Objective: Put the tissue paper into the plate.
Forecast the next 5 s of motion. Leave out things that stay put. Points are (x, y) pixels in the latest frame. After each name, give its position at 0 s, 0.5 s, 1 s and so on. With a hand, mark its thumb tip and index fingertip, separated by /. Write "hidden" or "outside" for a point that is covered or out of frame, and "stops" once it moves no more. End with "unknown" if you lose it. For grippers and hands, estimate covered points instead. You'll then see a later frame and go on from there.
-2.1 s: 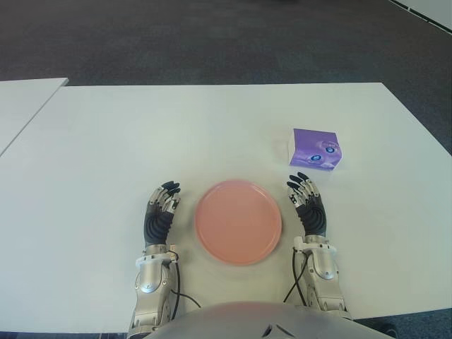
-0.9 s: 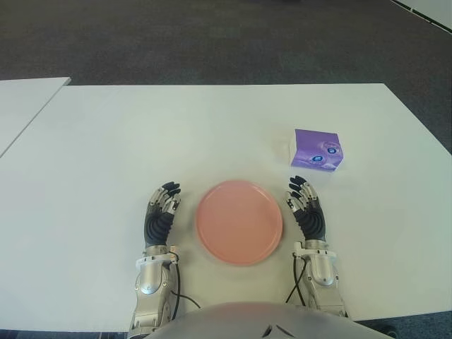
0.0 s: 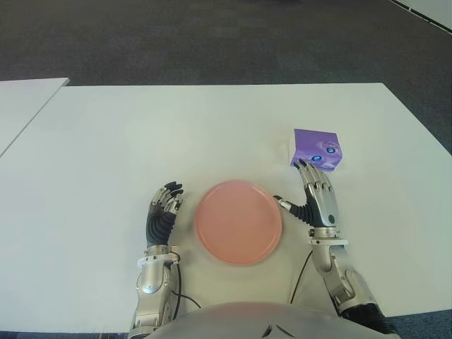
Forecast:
right robot hand: (274, 196)/(294, 162) (280, 186)/(297, 151) (281, 177)/(300, 143) (284, 171)/(303, 137) (287, 165)/(305, 132) (290, 160)/(308, 127) (291, 155)/(309, 122) (292, 156)/(310, 121) (292, 162)/(307, 127) (288, 164)/(302, 130) (283, 165)/(299, 130)

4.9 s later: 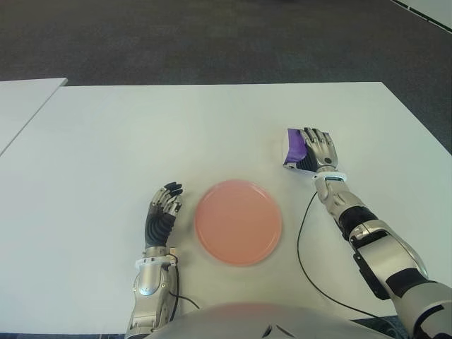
left robot hand: (178, 197)/(176, 182) (175, 197)/(174, 182) (172, 197)/(171, 183) (173, 197)/(171, 183) (171, 196)/(169, 182) (170, 197)/(167, 183) (170, 196)/(167, 182) (170, 195)/(167, 181) (169, 194)/(167, 180) stops

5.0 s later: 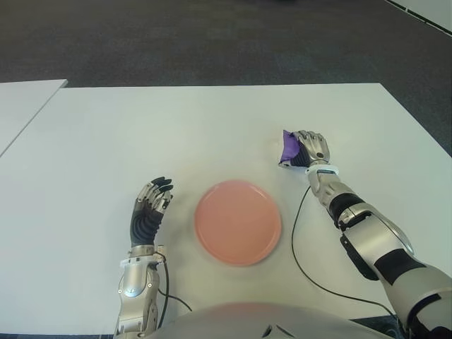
purple tissue pack: (303, 150) (303, 150) (303, 150) (303, 149) (303, 148) (304, 145) (304, 140) (306, 131) (304, 129) (291, 138) (274, 150)
left robot hand: (168, 192)/(165, 177) (167, 192)/(164, 177) (167, 191)/(164, 176) (167, 191)/(165, 176) (168, 190)/(165, 176) (169, 189)/(166, 175) (172, 188)/(169, 173) (174, 188)/(170, 174) stops
right robot hand: (279, 164)/(291, 133) (279, 163)/(292, 133) (279, 163)/(292, 133) (279, 162)/(292, 133) (279, 160)/(293, 132) (280, 155)/(294, 129) (280, 147)/(294, 120) (280, 138)/(295, 111) (278, 137)/(292, 107) (264, 147)/(278, 115) (250, 164)/(258, 129)

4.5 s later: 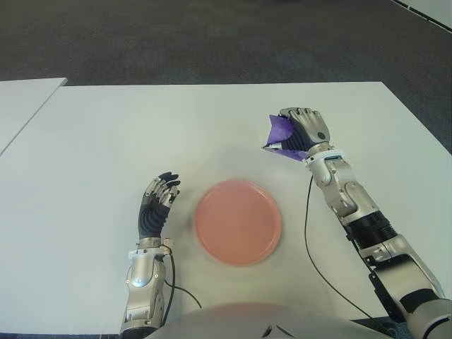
purple tissue pack: (291, 138) (274, 150) (256, 163) (239, 175) (235, 193) (237, 201) (235, 201) stops
right robot hand: (264, 147)/(278, 115) (250, 164)/(258, 129) (235, 180)/(239, 142) (221, 197)/(219, 155) (220, 218)/(214, 176) (221, 225)/(214, 183) (220, 224)/(212, 183) (218, 228)/(205, 177) (216, 233)/(202, 178) (215, 234)/(203, 182) (220, 230)/(208, 178)

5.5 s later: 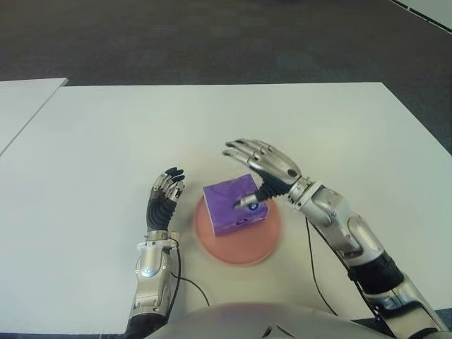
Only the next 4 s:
left robot hand: (182, 182)/(177, 167) (182, 183)/(177, 169) (181, 184)/(176, 170) (180, 184)/(176, 171) (179, 185)/(174, 172) (178, 186)/(173, 174) (176, 188)/(172, 175) stops
right robot hand: (234, 207)/(222, 153) (244, 197)/(241, 153) (254, 186)/(259, 154) (263, 179)/(274, 156) (266, 183)/(277, 160) (270, 185)/(282, 162) (273, 184)/(289, 161) (279, 181)/(299, 162) (285, 179)/(307, 162)

